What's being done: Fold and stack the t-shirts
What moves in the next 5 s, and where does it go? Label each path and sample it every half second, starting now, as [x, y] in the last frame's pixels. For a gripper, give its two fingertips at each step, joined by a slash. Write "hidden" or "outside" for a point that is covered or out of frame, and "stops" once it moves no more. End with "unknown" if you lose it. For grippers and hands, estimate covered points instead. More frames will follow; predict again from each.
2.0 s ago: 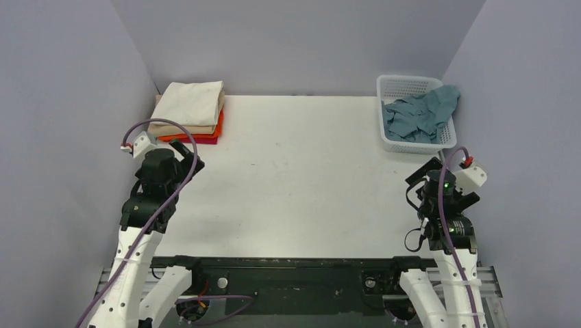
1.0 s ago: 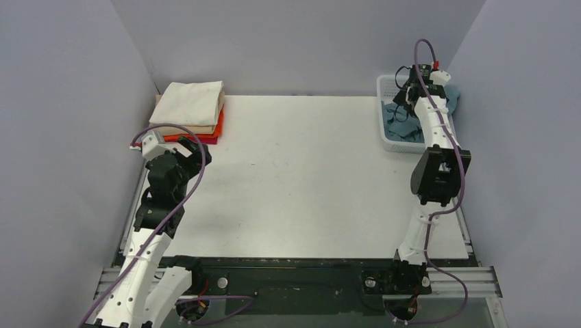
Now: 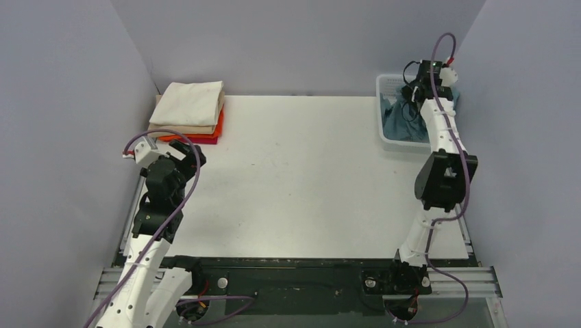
teal t-shirt: [416, 114] [381, 93] [314, 133] [270, 151] [287, 185] [287, 185] [287, 185] [289, 182] [284, 144] [279, 145] [287, 86]
robot's left gripper: [177, 163]/[196, 145] [192, 166]/[211, 151] [194, 170]/[213, 154] [192, 176]/[210, 159] [214, 214]/[232, 197] [225, 204]/[239, 192] [236, 186]/[236, 186] [228, 159]/[228, 159] [172, 85]/[172, 85] [127, 46]/[127, 46] [190, 5]/[190, 5]
robot's right gripper: [405, 93]/[405, 93] [356, 31]/[356, 31] [281, 43]/[281, 43] [295, 86]/[295, 86] [361, 185]/[361, 185] [355, 185]/[356, 185] [352, 184]/[353, 184] [355, 161]/[355, 161] [393, 97]/[394, 97] [450, 68]/[451, 67] [399, 5]/[400, 6]

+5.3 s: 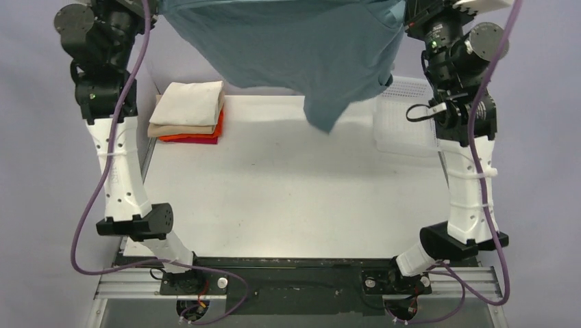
teal t-shirt: [293, 43] [297, 118] [303, 154] [305, 162] [305, 162] [302, 168] stops
robot's left gripper: outside [213, 136]/[213, 136] [215, 212]/[229, 197] [220, 200]/[236, 184] [241, 206]/[259, 193] [220, 208]/[235, 191] [216, 207]/[233, 190] [228, 184]/[244, 169] [227, 186]/[243, 171] [226, 186]/[242, 171] [222, 189]/[239, 174]
robot's right gripper: outside [368, 145]/[368, 145] [364, 209]/[381, 219] [374, 193]/[395, 207] [337, 195]/[360, 202] [363, 202]/[384, 213] [373, 186]/[397, 198] [323, 159]/[345, 164] [353, 161]/[374, 168] [390, 164]/[410, 171] [388, 156]/[409, 164]

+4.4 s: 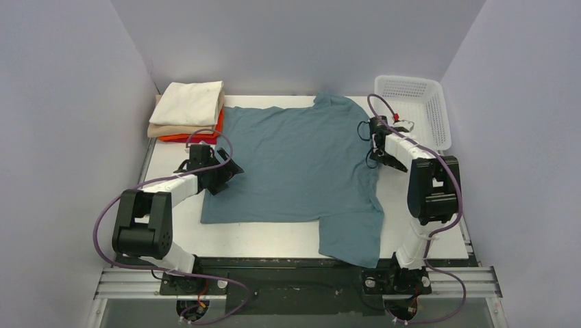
teal t-shirt: [301, 170] [302, 170] [302, 170] [302, 170] [302, 170] [303, 170] [303, 173] [302, 173] [301, 165] [300, 157] [300, 154]
robot's left gripper: [226, 186]/[242, 171] [223, 188]/[239, 173] [200, 202]/[218, 183] [200, 234]/[215, 216] [208, 217]/[208, 217] [207, 218]/[207, 218] [204, 223]/[204, 223] [205, 223]/[205, 223] [208, 196]/[208, 196] [207, 180]/[207, 180] [208, 166]/[208, 166]
robot's right gripper: [385, 163]/[405, 171] [391, 158]/[412, 165] [358, 184]/[381, 190] [346, 238]/[368, 243] [342, 253]/[362, 257] [340, 257]/[352, 259] [350, 258]/[350, 258] [350, 250]/[350, 250] [353, 203]/[353, 203] [352, 169]/[352, 169] [349, 152]/[349, 152]

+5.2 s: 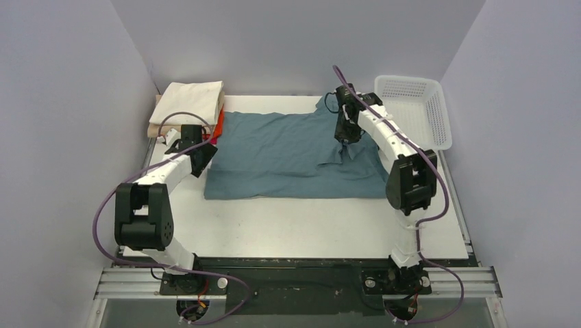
teal t-shirt: [300, 153] [300, 153] [300, 153] [300, 153] [300, 153] [297, 179] [295, 197] stops
robot's left gripper: [201, 169]/[212, 153] [210, 174]/[225, 157] [219, 188]/[235, 173] [218, 181]/[235, 166] [221, 179]/[238, 166] [212, 214]/[229, 197] [205, 237]/[221, 216] [202, 222]/[220, 202] [199, 179]/[216, 160] [198, 165]/[216, 149] [199, 161]/[217, 145]
robot's right gripper: [341, 139]/[348, 140] [336, 161]/[359, 166] [307, 152]/[327, 157] [309, 142]/[331, 146] [337, 178]/[359, 184] [335, 206]/[358, 210] [340, 226]/[362, 235] [339, 210]/[364, 218] [324, 133]/[346, 142] [320, 129]/[338, 139] [338, 135]/[357, 146]

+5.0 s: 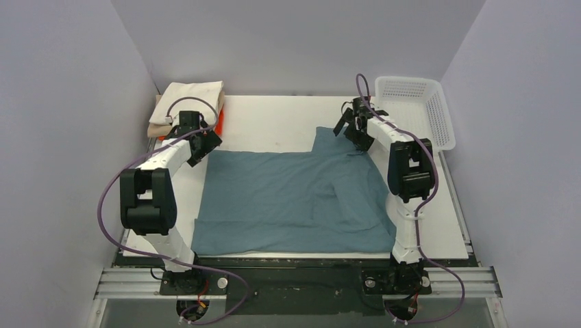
teal t-shirt: [296, 197] [296, 197] [296, 197] [296, 197] [296, 197] [296, 197] [296, 197] [296, 197] [297, 204] [296, 215] [295, 216]
robot's left gripper: [199, 159]/[217, 144] [199, 147]/[217, 135] [202, 153]/[218, 142] [207, 153]/[216, 147] [211, 151]/[211, 151] [214, 154]/[214, 154] [213, 153]/[213, 153] [213, 154]/[213, 154] [209, 177]/[209, 177] [199, 194]/[199, 194] [192, 181]/[192, 181]
robot's right gripper: [338, 135]/[357, 146] [341, 111]/[362, 119] [344, 121]/[364, 128] [341, 123]/[358, 129] [341, 124]/[353, 128] [345, 130]/[349, 131] [345, 131]/[345, 131] [350, 129]/[350, 129] [352, 157]/[352, 157] [369, 182]/[369, 182] [369, 184]/[369, 184]

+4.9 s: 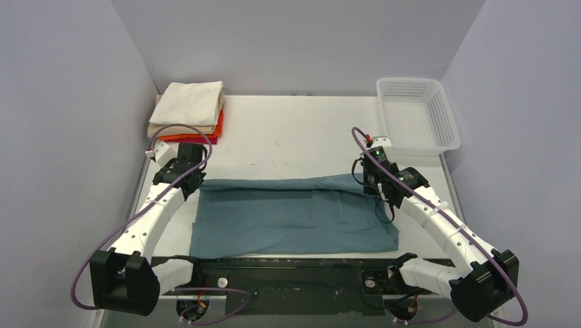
teal t-shirt: [295, 216] [294, 217] [294, 217] [294, 217] [292, 214] [283, 191] [285, 182] [290, 180] stops
robot's left gripper: [192, 181]/[192, 181] [194, 196]/[194, 196] [181, 221]/[197, 203] [210, 192]/[229, 176] [227, 214]/[248, 202] [229, 209]/[250, 198] [269, 225]/[290, 215] [286, 225]/[308, 217] [266, 201]/[292, 195] [231, 248]/[256, 243] [246, 249]/[258, 246]
robot's right gripper: [370, 184]/[370, 184] [366, 193]/[366, 193] [349, 232]/[372, 231] [338, 211]/[363, 218] [338, 212]/[361, 223] [322, 163]/[344, 171] [291, 112]/[306, 121] [294, 97]/[307, 106] [313, 76]/[336, 83] [322, 226]/[345, 229] [313, 248]/[325, 250]

